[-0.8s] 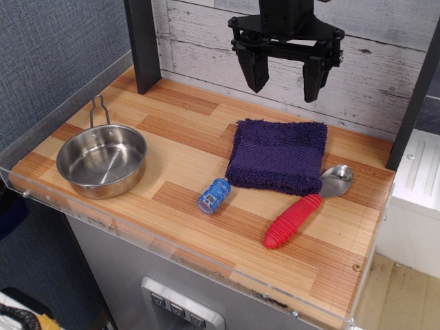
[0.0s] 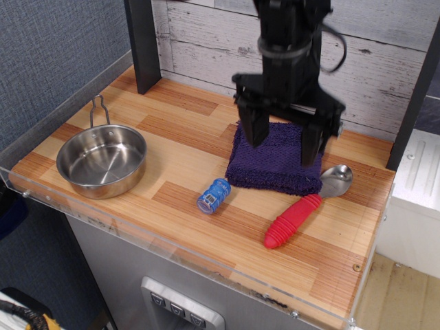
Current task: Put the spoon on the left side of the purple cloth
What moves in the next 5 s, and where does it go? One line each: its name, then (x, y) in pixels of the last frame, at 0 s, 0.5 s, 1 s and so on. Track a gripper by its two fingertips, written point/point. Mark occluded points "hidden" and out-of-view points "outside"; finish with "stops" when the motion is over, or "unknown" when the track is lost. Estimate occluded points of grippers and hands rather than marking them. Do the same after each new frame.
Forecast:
red-handled metal spoon: (308, 206) (308, 206) (308, 206) (308, 206) (310, 208) (330, 215) (332, 181) (306, 131) (269, 99) (231, 99) (210, 103)
black robot gripper: (255, 146)/(307, 166) (258, 185)/(304, 214) (264, 201)/(304, 230) (272, 212)/(305, 238) (280, 220)/(301, 238) (298, 226)/(320, 246) (302, 195)/(326, 214) (284, 150)/(313, 156) (258, 121)/(287, 115) (229, 121)/(252, 111) (211, 124)/(232, 115)

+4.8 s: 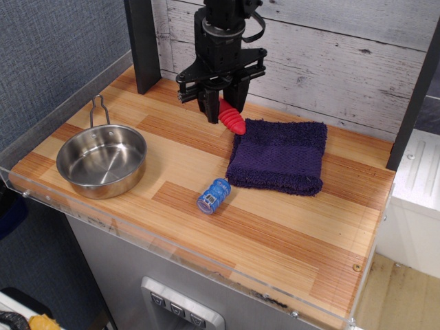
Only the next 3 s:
red-handled metal spoon: (214, 101) (205, 106) (197, 111) (193, 113) stops
black robot gripper: (214, 123)/(236, 113) (206, 126)/(227, 117) (199, 129)/(219, 121) (191, 131)/(219, 122) (185, 127)/(223, 116) (182, 111)/(225, 99) (179, 91)/(224, 78)

